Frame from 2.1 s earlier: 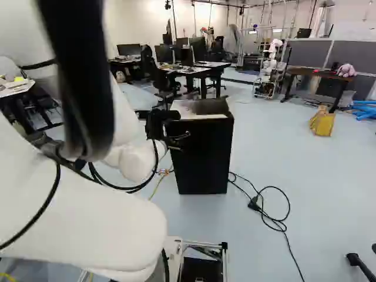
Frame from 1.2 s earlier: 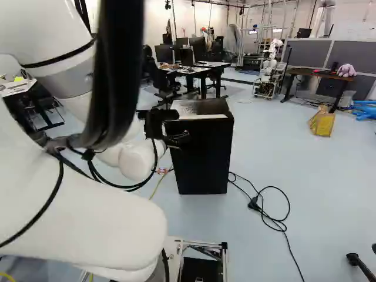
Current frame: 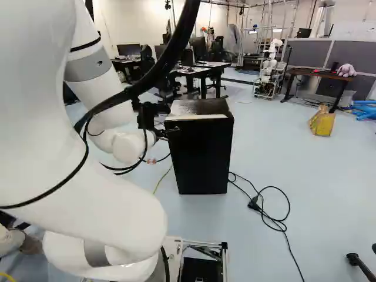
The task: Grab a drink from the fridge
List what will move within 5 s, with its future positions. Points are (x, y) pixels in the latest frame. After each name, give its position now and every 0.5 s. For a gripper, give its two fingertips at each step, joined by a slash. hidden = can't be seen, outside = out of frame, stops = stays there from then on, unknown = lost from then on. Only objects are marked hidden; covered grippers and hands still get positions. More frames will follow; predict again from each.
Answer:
black gripper with orange fingertips: (157, 122)/(179, 129) (155, 122)/(177, 130) (154, 125)/(174, 133) (153, 126)/(173, 134) (154, 126)/(173, 134) (155, 124)/(172, 133) (156, 121)/(171, 132) (157, 123)/(171, 134) stops

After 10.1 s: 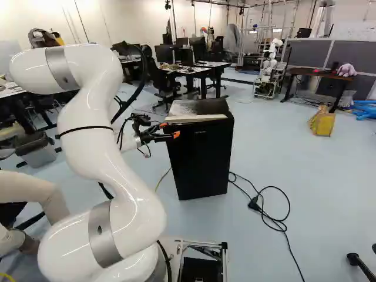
black mini fridge door: (200, 159) (200, 160) (200, 161) (200, 162) (200, 162) (200, 163) (201, 164) (202, 166) (202, 167) (203, 169) (205, 172)
black gripper with orange fingertips: (167, 124)/(180, 133) (168, 126)/(180, 135) (168, 128)/(180, 136) (167, 130)/(180, 138) (167, 131)/(181, 140) (168, 133)/(182, 141) (168, 135)/(182, 144) (169, 139)/(182, 148) (170, 144)/(183, 152) (171, 148)/(184, 156) (176, 152)/(187, 160)

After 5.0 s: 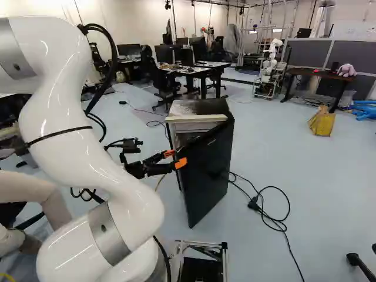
black mini fridge door: (205, 172) (207, 174) (209, 176) (212, 177) (217, 178) (222, 179) (229, 180) (236, 180) (243, 179) (248, 178) (249, 178)
black gripper with orange fingertips: (176, 152)/(187, 160) (179, 155)/(191, 164) (188, 155)/(198, 167) (197, 155)/(205, 169) (207, 157)/(212, 173) (218, 159)/(221, 177) (231, 160)/(230, 180) (244, 160)/(240, 183) (258, 161)/(250, 185) (267, 162)/(258, 186) (262, 160)/(258, 183)

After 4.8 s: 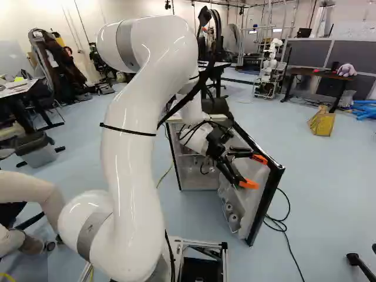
black gripper with orange fingertips: (267, 162)/(258, 186) (255, 157)/(257, 178) (235, 150)/(247, 167) (221, 143)/(238, 155) (209, 138)/(227, 146) (197, 138)/(218, 141) (189, 141)/(211, 143) (188, 146)/(209, 148) stops

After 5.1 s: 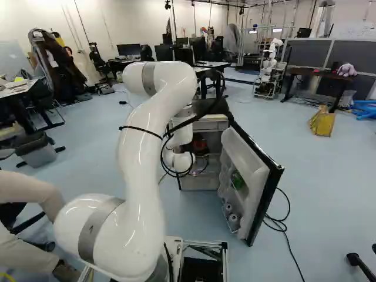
black gripper with orange fingertips: (189, 147)/(209, 150) (190, 147)/(211, 150) (191, 149)/(211, 151) (192, 150)/(211, 153) (192, 150)/(211, 153) (192, 149)/(211, 152) (192, 148)/(211, 150) (193, 147)/(211, 149) (194, 146)/(209, 148) (197, 146)/(207, 147) (197, 146)/(207, 147)

